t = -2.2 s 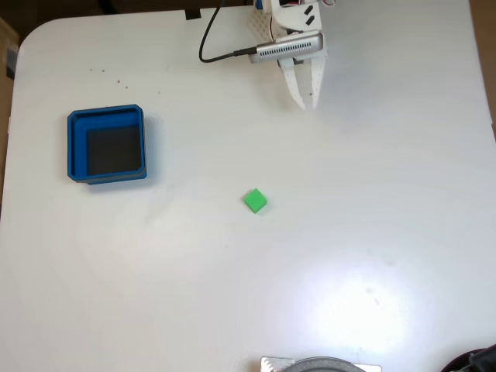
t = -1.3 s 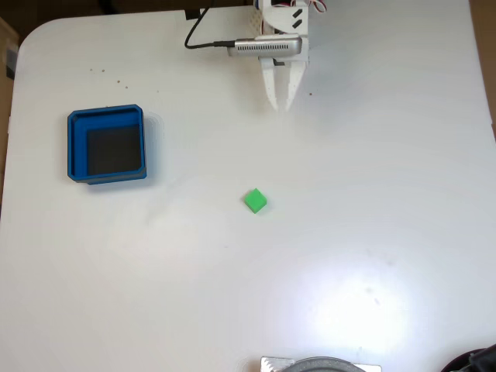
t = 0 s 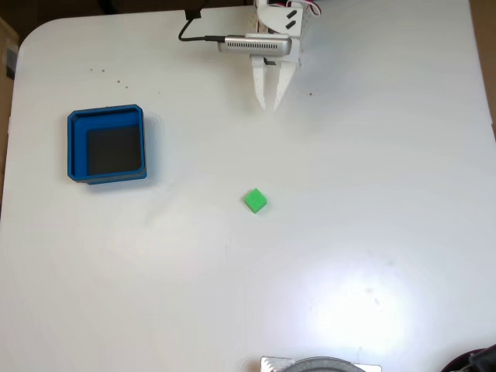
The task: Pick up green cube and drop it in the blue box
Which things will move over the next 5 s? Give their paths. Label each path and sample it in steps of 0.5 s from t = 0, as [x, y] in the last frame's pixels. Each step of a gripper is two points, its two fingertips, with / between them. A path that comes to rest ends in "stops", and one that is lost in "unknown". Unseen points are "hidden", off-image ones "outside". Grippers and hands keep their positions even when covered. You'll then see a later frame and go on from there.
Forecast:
gripper: [270, 111]/[267, 111] [271, 113]/[268, 112] [284, 123]/[281, 123] [283, 143]/[281, 143] [280, 139]/[277, 139] [279, 145]/[277, 144] [268, 166]/[265, 165] [267, 176]/[264, 175] [267, 184]/[250, 179] [266, 189]/[244, 181] [266, 198]/[245, 188]

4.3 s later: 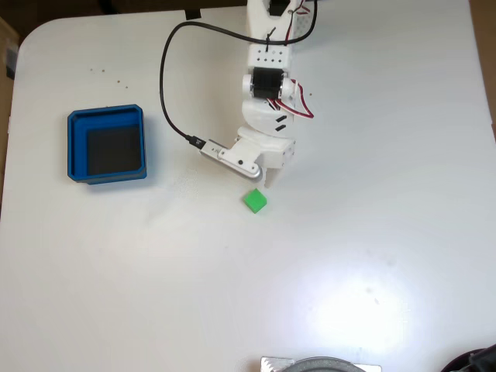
gripper: [267, 185]/[244, 178] [266, 193]/[245, 182] [266, 204]/[245, 194] [266, 204]/[245, 195] [268, 204]/[247, 195] [269, 210]/[248, 202] [269, 215]/[247, 207] [269, 215]/[248, 207] [268, 215]/[251, 208] [268, 215]/[259, 211] [266, 215]/[258, 211]

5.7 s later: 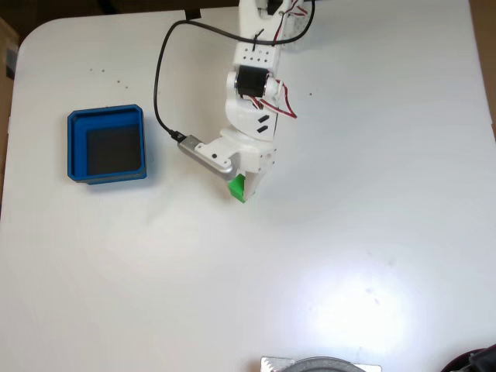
green cube: [241, 188] [235, 167] [208, 144] [173, 130] [146, 121] [120, 114] [116, 115] [114, 115] [111, 119] [108, 125] [106, 125]
gripper: [246, 199]/[238, 195] [244, 178]/[235, 174] [217, 155]/[206, 151] [191, 146]/[180, 142] [129, 112]/[120, 105] [124, 126]/[116, 119] [123, 127]/[116, 120] [116, 127]/[109, 120] [116, 127]/[109, 121] [108, 138]/[101, 131] [107, 137]/[100, 131]

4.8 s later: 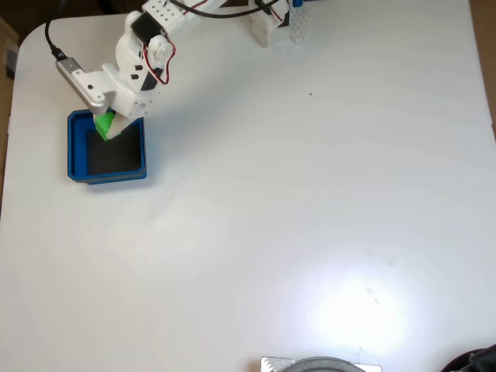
green cube: [107, 126] [109, 130] [117, 144] [119, 148] stops
gripper: [108, 138]/[101, 131] [107, 137]/[98, 129] [107, 137]/[96, 126] [99, 127]/[88, 117] [118, 75]/[115, 72] [168, 68]/[166, 66] [197, 77]/[195, 75] [236, 103]/[233, 102] [296, 111]/[293, 111] [313, 108]/[310, 109] [313, 108]/[310, 109]

